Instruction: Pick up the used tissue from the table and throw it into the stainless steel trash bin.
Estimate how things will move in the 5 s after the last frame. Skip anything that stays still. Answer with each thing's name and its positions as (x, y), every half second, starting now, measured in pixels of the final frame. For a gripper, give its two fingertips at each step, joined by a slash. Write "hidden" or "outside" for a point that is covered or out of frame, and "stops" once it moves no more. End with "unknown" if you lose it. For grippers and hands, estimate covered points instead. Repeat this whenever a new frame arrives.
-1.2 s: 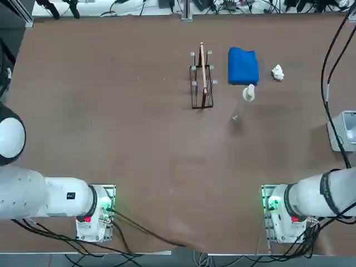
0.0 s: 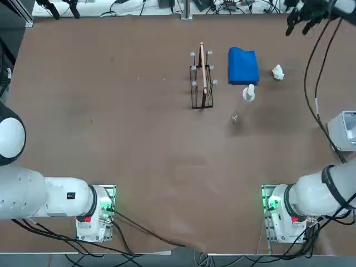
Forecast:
crumpled white tissue: (278, 72) (278, 72) (278, 72) (278, 72) (281, 73) (285, 73) (304, 77) (322, 81) hidden hidden hidden
right gripper: (288, 35)/(304, 34) (279, 55)/(294, 55) (274, 70)/(288, 70) (271, 75)/(284, 75) (276, 75)/(287, 75) (280, 75)/(289, 75) (299, 79)/(308, 78) (332, 96)/(340, 95) outside outside outside

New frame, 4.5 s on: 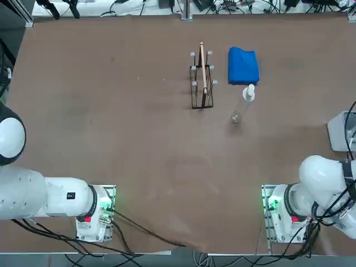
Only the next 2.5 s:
right gripper: outside outside outside outside (333, 27)/(349, 26) (306, 17)/(324, 14)

